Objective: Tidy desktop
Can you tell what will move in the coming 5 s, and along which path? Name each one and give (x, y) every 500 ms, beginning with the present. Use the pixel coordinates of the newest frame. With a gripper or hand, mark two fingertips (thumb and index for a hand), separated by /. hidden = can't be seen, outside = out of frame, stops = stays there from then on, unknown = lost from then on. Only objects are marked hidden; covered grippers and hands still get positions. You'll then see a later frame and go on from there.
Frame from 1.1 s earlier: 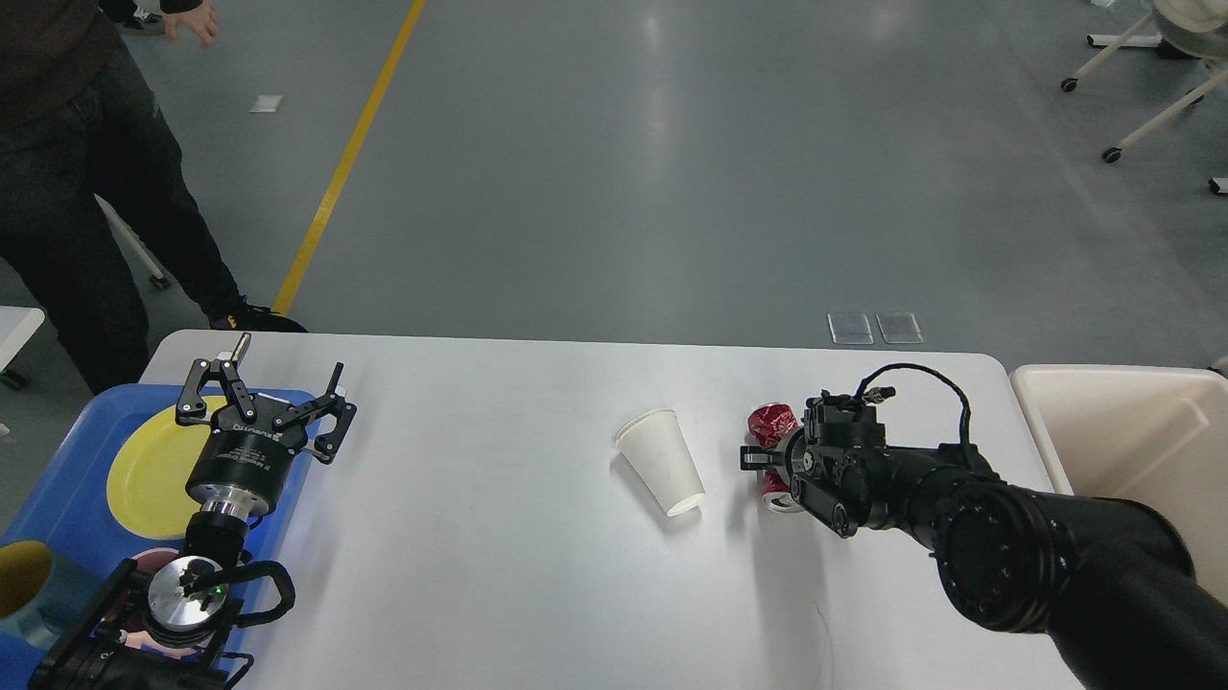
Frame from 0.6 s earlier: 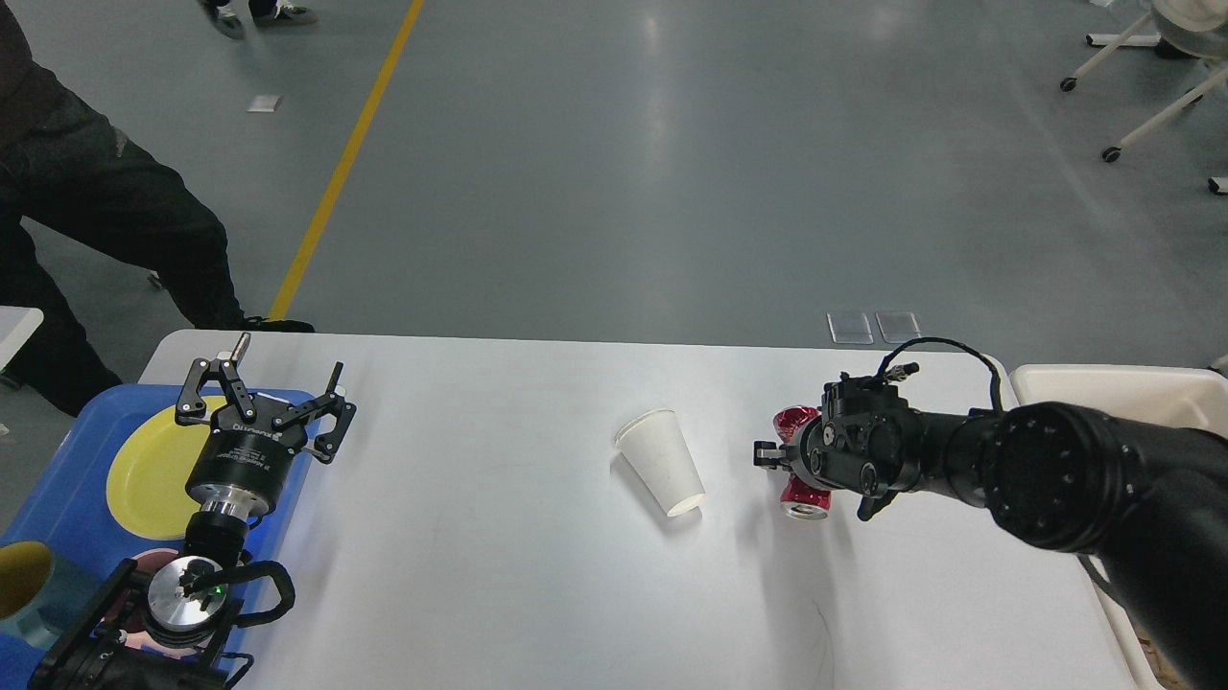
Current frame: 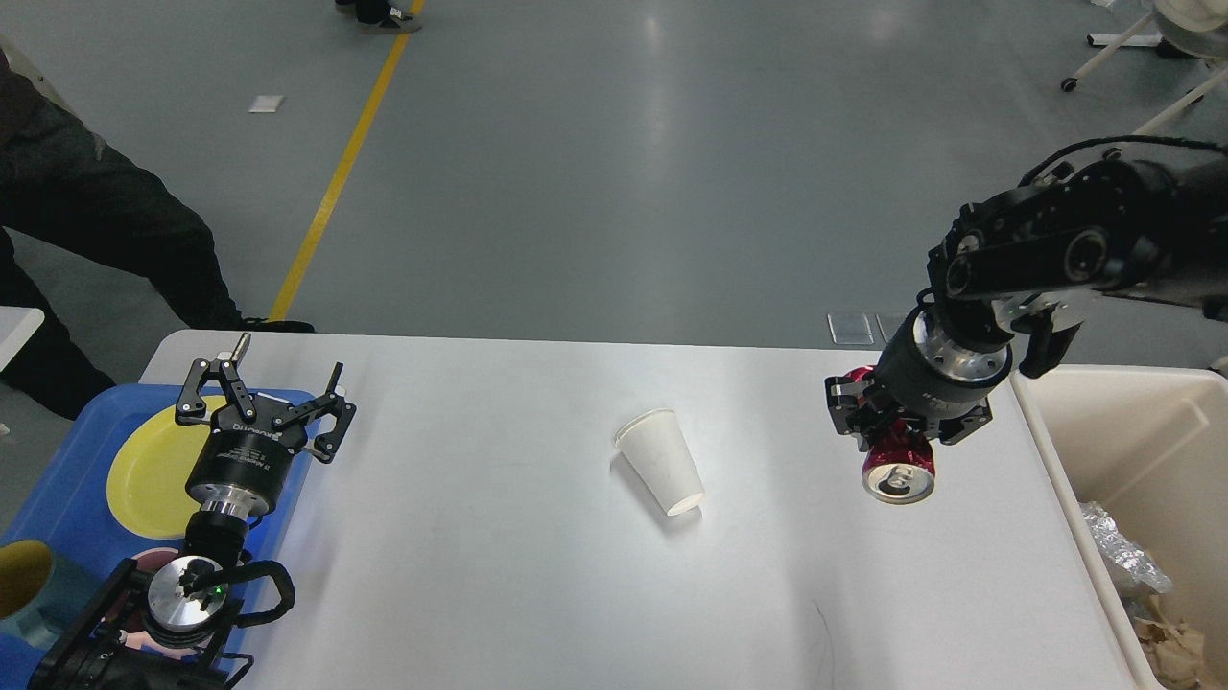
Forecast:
crushed red soda can: (886, 437) (1001, 389) (1126, 499) (1209, 600) hidden hidden hidden hidden hidden hidden hidden
brown paper bag: (19, 84) hidden hidden hidden hidden (39, 103) (42, 103) hidden hidden hidden hidden
robot's right gripper: (874, 443)/(874, 443) (990, 393)/(990, 393) (1220, 480)/(1220, 480) (1195, 587)/(1195, 587) (1146, 559)/(1225, 619) (1138, 524)/(1215, 581) (972, 410)/(1066, 434) (793, 401)/(903, 386) (697, 411)/(791, 409) (646, 444)/(720, 435) (631, 446)/(695, 443)

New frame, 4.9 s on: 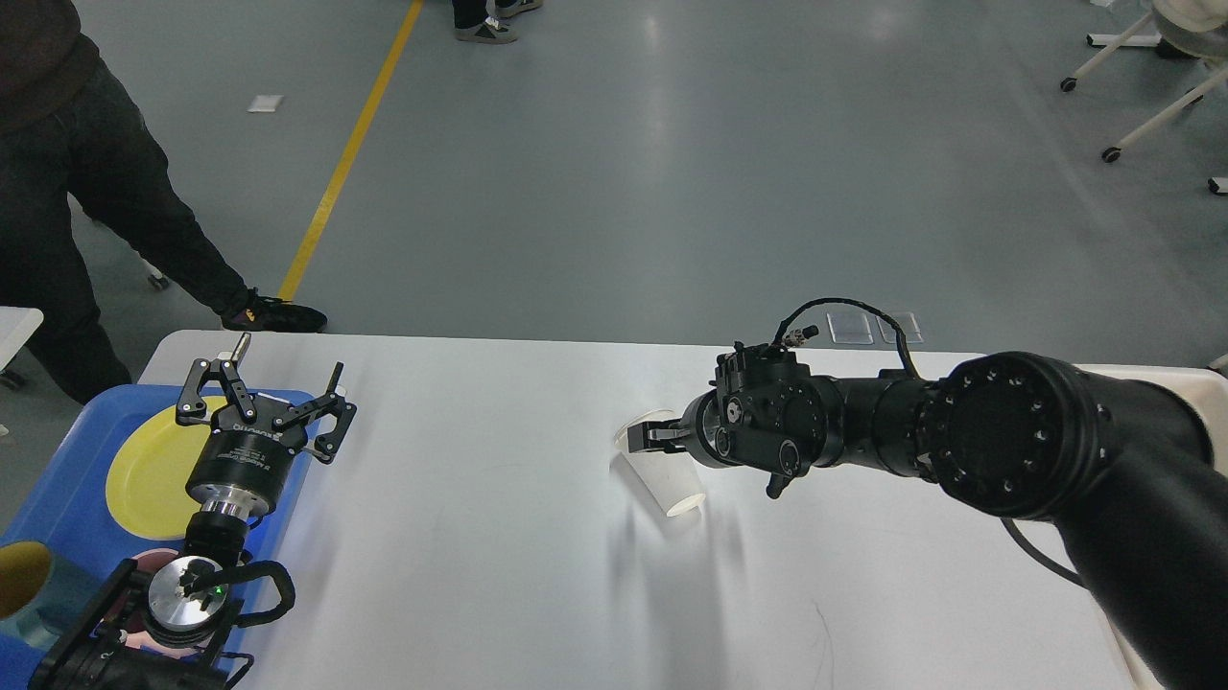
white paper cup: (660, 462) (660, 462) (664, 456) (669, 453) (714, 419) (853, 368) (969, 335) (1043, 417) (1125, 505) (1141, 547) (1121, 528)
brown paper bag: hidden hidden hidden hidden hidden hidden (48, 105) (40, 104) (31, 102) (130, 114) (172, 82)
human hand: outside outside outside outside outside outside outside outside outside (130, 61)/(125, 86) (182, 26)/(182, 48)
robot's right gripper: (647, 445)/(712, 440) (638, 472)/(700, 458) (653, 479)/(712, 467) (681, 487)/(681, 487) (712, 444)/(712, 444) (870, 405)/(870, 405) (1024, 370)/(1024, 370) outside (1135, 579)/(1135, 579) (1116, 538)/(1192, 592) (1152, 458)/(1226, 514)

